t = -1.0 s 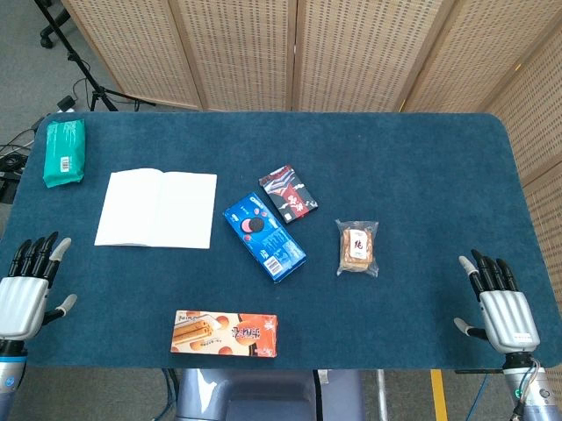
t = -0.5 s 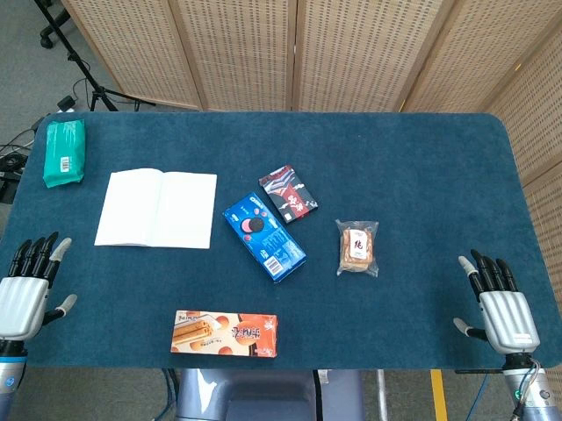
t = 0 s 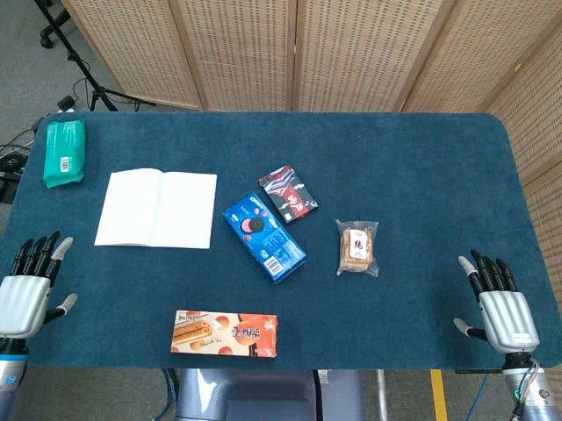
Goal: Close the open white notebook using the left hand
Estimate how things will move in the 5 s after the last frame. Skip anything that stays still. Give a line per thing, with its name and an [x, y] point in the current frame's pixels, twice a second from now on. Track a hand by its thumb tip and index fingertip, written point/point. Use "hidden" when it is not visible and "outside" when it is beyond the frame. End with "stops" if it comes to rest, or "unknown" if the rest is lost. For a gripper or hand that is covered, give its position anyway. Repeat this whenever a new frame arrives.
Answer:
white notebook: [157, 209] [157, 209] [157, 209] [157, 209] [157, 209] [157, 209] [158, 207] [161, 203] [162, 199] [174, 197] [186, 202]
left robot hand: [75, 296]/[70, 239] [78, 287]/[79, 231] [81, 269]/[88, 216] [95, 256]/[104, 205] [107, 250]/[115, 201] [110, 249]/[120, 201] [113, 246]/[124, 201] [116, 241]/[129, 200] [120, 235]/[134, 196] [131, 227]/[145, 185] [135, 231]/[147, 184]

